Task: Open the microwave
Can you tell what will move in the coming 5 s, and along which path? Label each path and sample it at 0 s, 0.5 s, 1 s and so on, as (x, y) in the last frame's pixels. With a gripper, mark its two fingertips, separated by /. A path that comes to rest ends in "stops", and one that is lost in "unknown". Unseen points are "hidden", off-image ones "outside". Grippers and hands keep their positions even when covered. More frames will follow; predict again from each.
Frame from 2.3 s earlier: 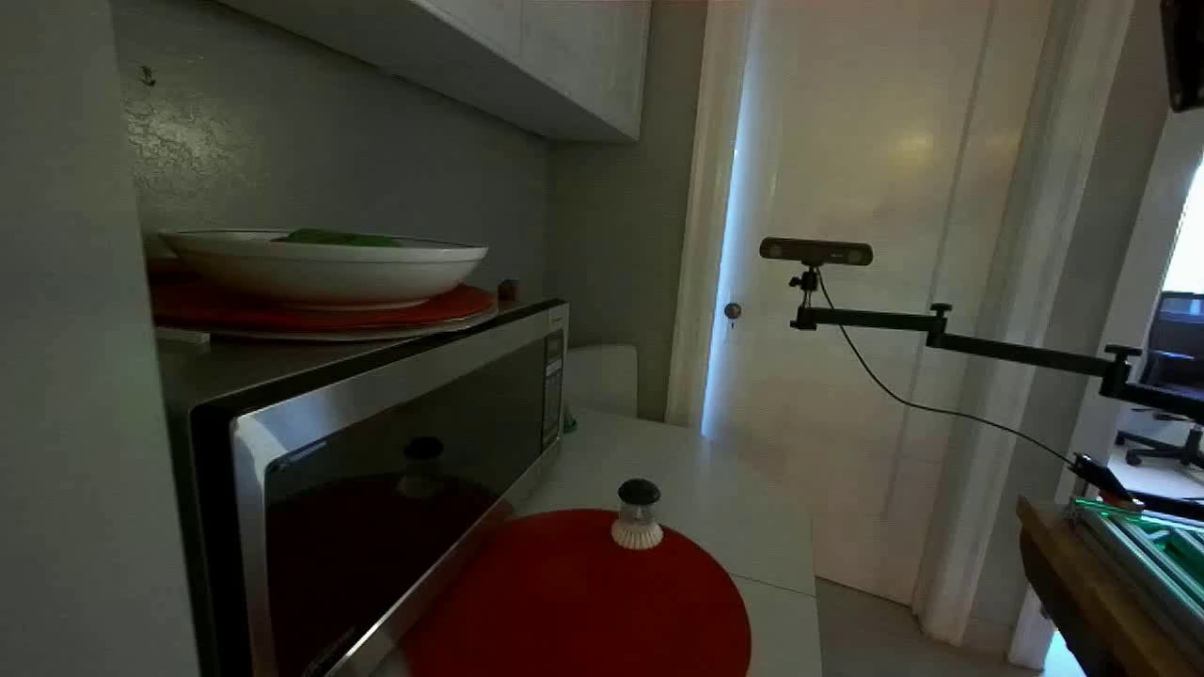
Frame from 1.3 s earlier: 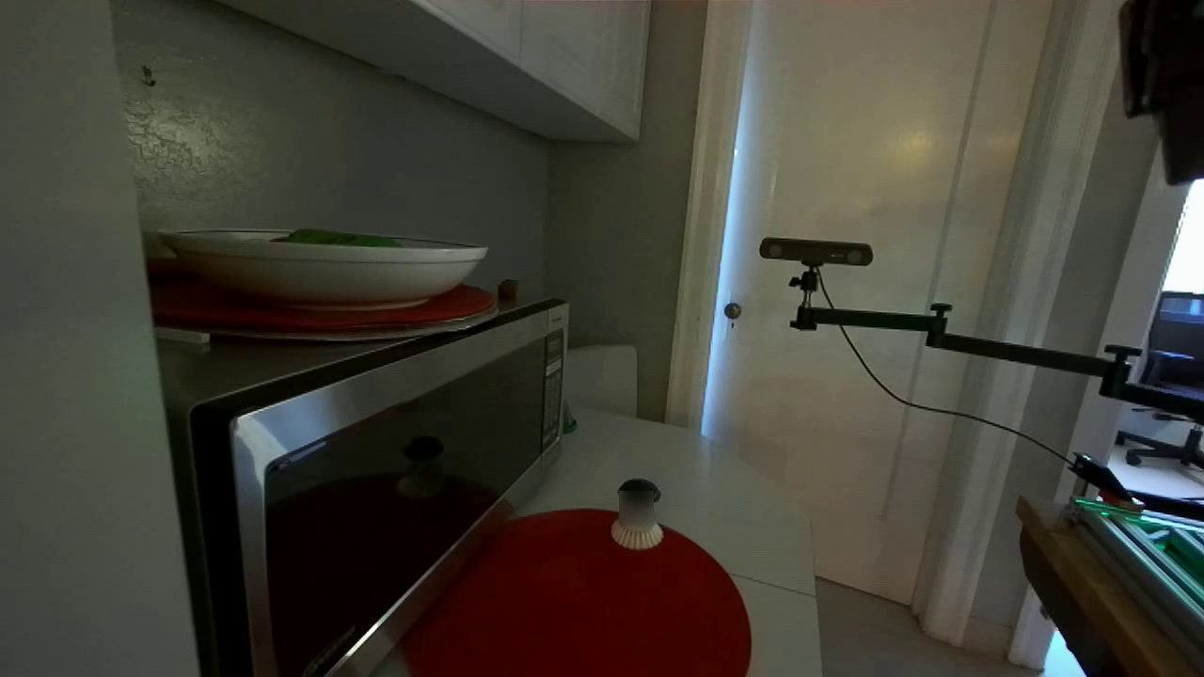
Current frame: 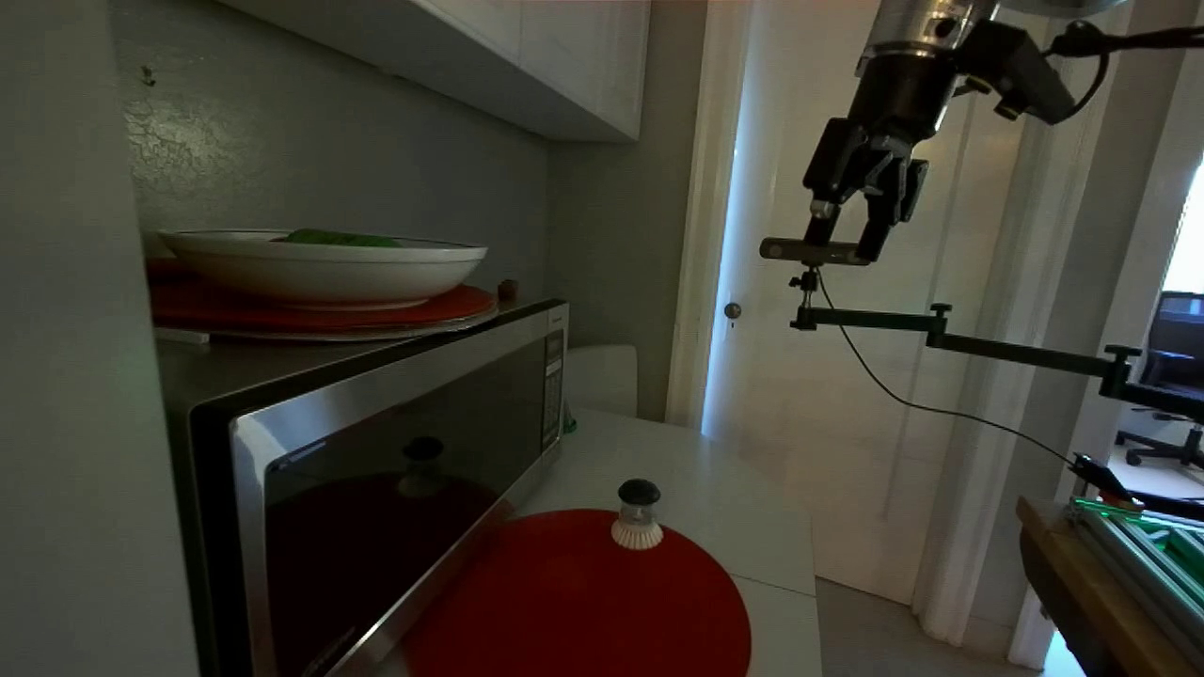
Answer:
gripper: (862, 256)/(818, 245) (853, 271)/(806, 259) (839, 270)/(783, 254) (769, 294)/(712, 270) (704, 331)/(650, 309) (668, 351)/(615, 321) (671, 378)/(625, 343) (659, 384)/(621, 343) (655, 390)/(627, 348) (661, 411)/(632, 367) (664, 413)/(637, 370)

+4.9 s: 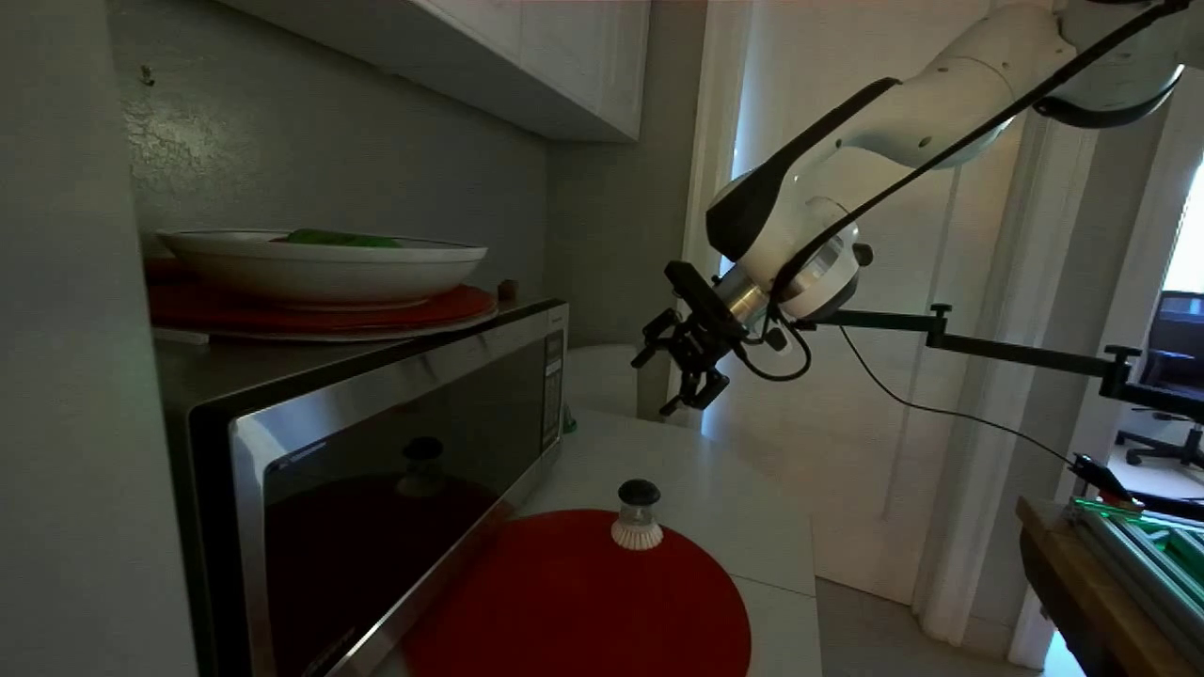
gripper: (662, 412)/(634, 368) (661, 424)/(637, 382) (647, 446)/(628, 406) (624, 461)/(610, 421) (598, 460)/(593, 441) (596, 457)/(593, 444) (591, 451)/(590, 450) (587, 449)/(586, 449) (588, 453)/(587, 452) (568, 459)/(568, 459) (561, 464)/(561, 464)

